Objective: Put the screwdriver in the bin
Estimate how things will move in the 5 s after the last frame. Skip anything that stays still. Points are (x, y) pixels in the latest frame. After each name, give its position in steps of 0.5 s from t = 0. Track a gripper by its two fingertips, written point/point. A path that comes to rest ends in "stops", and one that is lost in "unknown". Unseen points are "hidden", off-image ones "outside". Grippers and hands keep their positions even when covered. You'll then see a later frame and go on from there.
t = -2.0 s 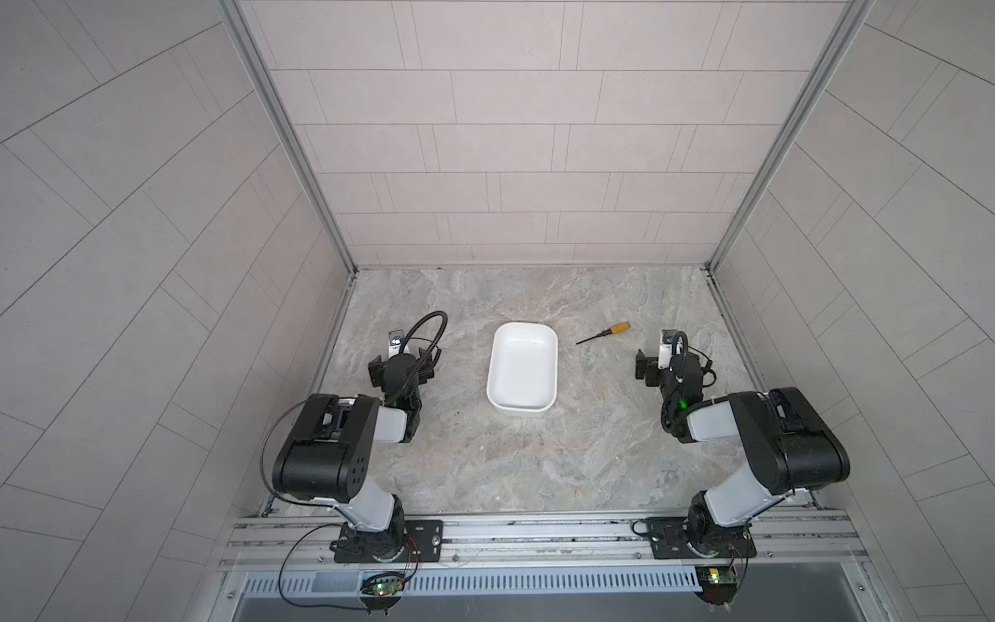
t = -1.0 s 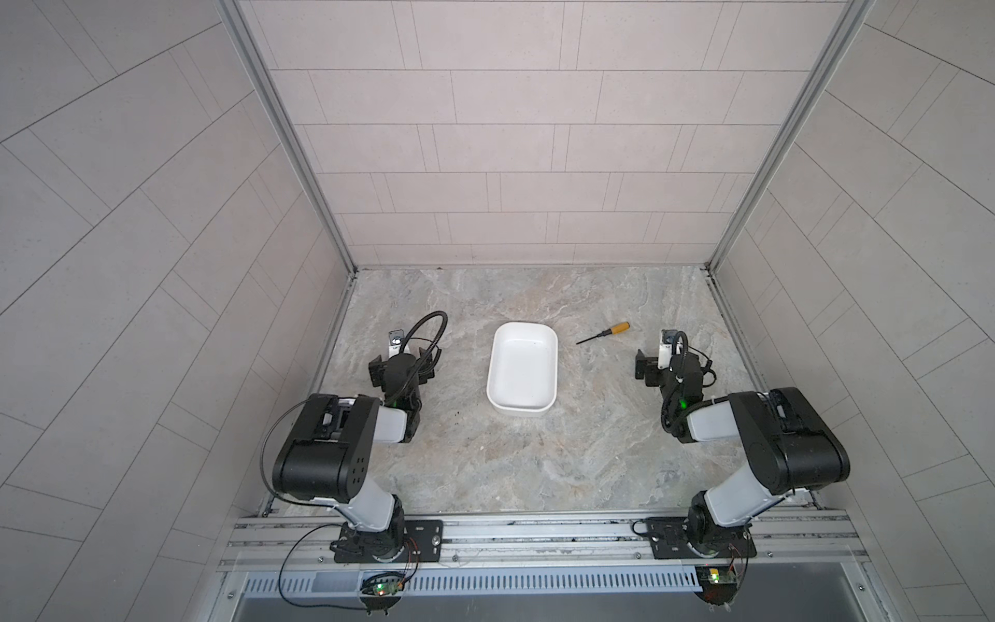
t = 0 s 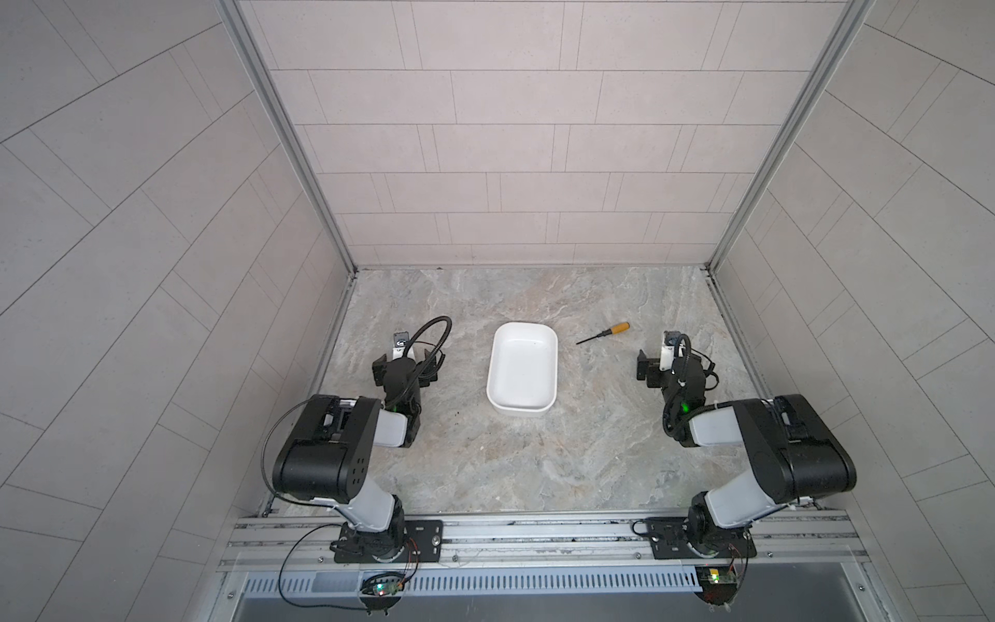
left gripper: (381, 358)/(440, 355) (371, 340)/(432, 325) (390, 370)/(434, 383) (386, 370)/(431, 384) (381, 376)/(424, 387) (370, 378)/(410, 393) stops
right gripper: (642, 351)/(698, 358) (642, 316)/(705, 327) (645, 404)/(686, 395) (639, 392)/(679, 386) (617, 339)/(627, 322) (630, 337)/(617, 317) (627, 337)/(616, 319) (627, 336)/(617, 320) (620, 336)/(616, 323) stops

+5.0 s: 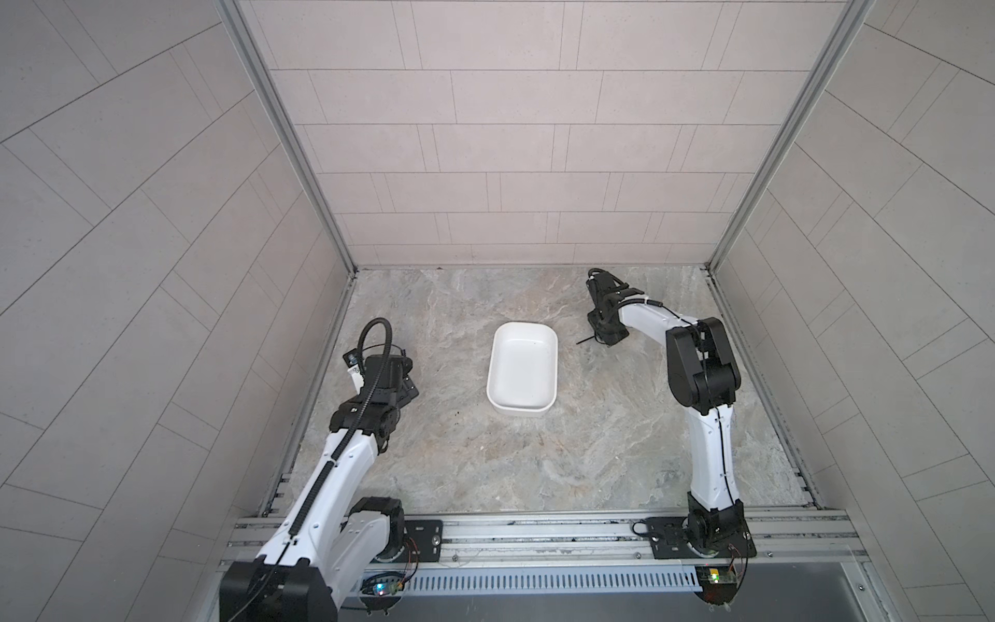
orange-handled screwdriver: (603, 333) (606, 358) (608, 379) (551, 374) (530, 373) stops
left gripper: (372, 378)/(412, 393) (372, 378)/(412, 393) (373, 379)/(415, 395) (374, 379)/(416, 395) (375, 379)/(417, 395) (375, 379)/(417, 395) (376, 379)/(418, 395) (376, 379)/(419, 396) (376, 379)/(421, 396) (373, 374)/(421, 391) (364, 371)/(420, 375)
right gripper: (616, 334)/(611, 323) (617, 355)/(609, 347) (616, 370)/(605, 367) (557, 365)/(546, 364) (536, 364)/(525, 364) (552, 361)/(536, 358) (636, 361)/(690, 362) (642, 357)/(697, 360) stops

